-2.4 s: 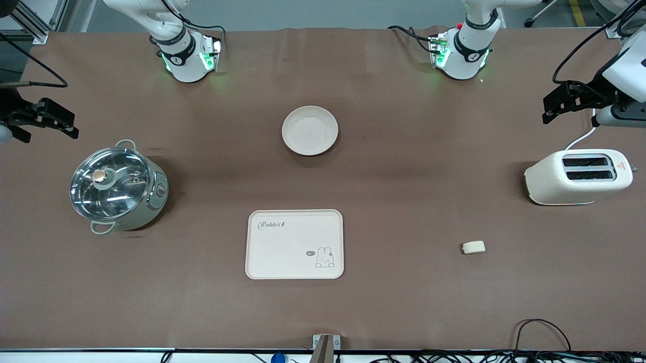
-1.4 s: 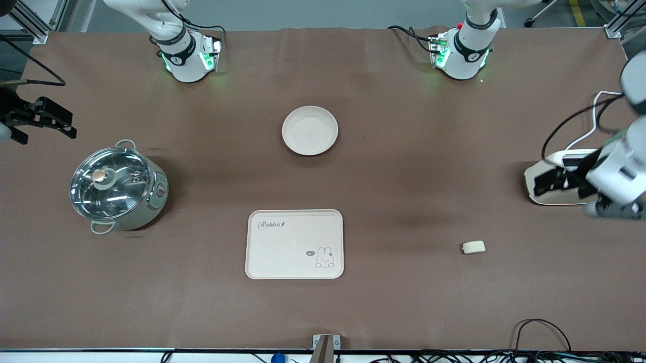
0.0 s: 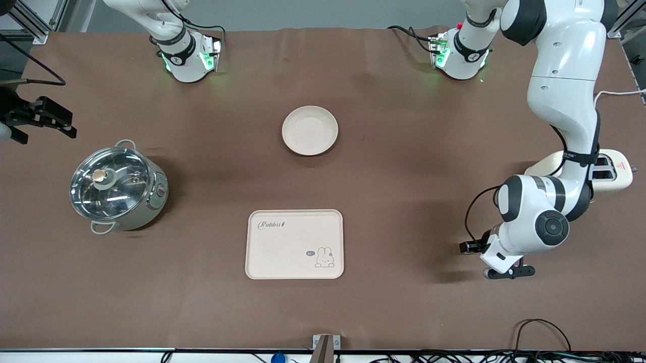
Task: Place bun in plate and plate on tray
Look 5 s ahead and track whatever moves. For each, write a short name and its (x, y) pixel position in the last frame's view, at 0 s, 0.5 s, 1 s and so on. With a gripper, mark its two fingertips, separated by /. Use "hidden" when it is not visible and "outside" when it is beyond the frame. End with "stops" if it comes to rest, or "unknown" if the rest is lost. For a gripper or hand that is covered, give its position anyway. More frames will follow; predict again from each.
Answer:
small white bun: hidden hidden (473, 247) hidden hidden hidden hidden hidden (302, 129) stops
robot's left gripper: (465, 250)/(486, 248) (467, 252)/(484, 250) (474, 250)/(478, 250) (415, 222)/(419, 221) (339, 175)/(343, 174) (309, 148)/(313, 146) (300, 134)/(308, 129) (298, 145)/(320, 132) (360, 199)/(387, 184) (433, 222)/(463, 206) (501, 185)/(540, 173)
robot's right gripper: (28, 140)/(73, 134) (28, 140)/(73, 134) (29, 140)/(74, 134) (29, 140)/(74, 135) (29, 140)/(74, 135) (21, 140)/(66, 135) (21, 141)/(66, 136) (51, 148)/(91, 142) (134, 169)/(165, 163) (207, 162)/(233, 159) (251, 140)/(276, 137)

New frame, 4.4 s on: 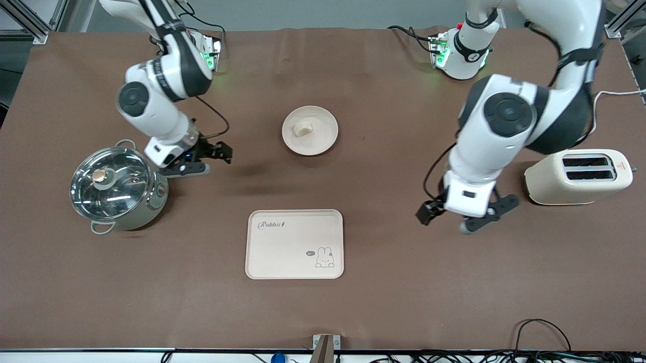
small white bun: (302, 129) (302, 129) (302, 129) (302, 129) (302, 129) (305, 130) (312, 134) (319, 137) (317, 151) (302, 181) (294, 210)
round cream plate: (310, 130) (310, 130) (310, 130) (310, 130) (310, 130) (313, 132) (320, 136) (328, 140) (325, 154) (310, 185) (302, 214)
robot's left gripper: (424, 222)/(453, 206) (493, 194)/(530, 181) (540, 140)/(584, 136) (537, 124)/(581, 121) (539, 124)/(582, 121) (543, 125)/(587, 121) (548, 125)/(592, 121) stops
robot's right gripper: (200, 164)/(227, 161) (249, 140)/(274, 138) (258, 143)/(278, 141) (263, 142)/(282, 139) (271, 135)/(290, 132) (277, 136)/(287, 135) (284, 136)/(286, 136) (293, 139)/(294, 139) (303, 149)/(304, 149) (257, 197)/(258, 197) (262, 230)/(263, 230)

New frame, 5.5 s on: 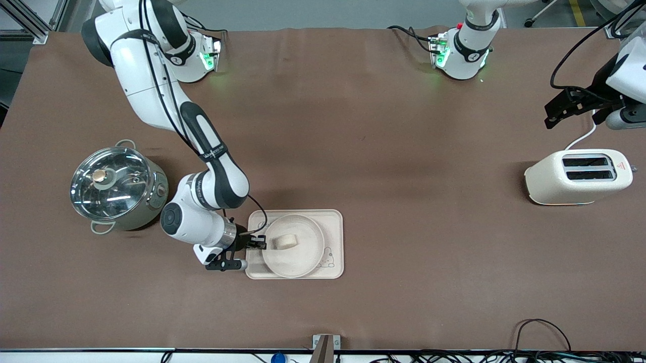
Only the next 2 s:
robot's right gripper: (263, 247)/(264, 247) (258, 250)/(268, 249) (232, 242)/(255, 240) (155, 234)/(189, 227) (62, 178)/(106, 174)

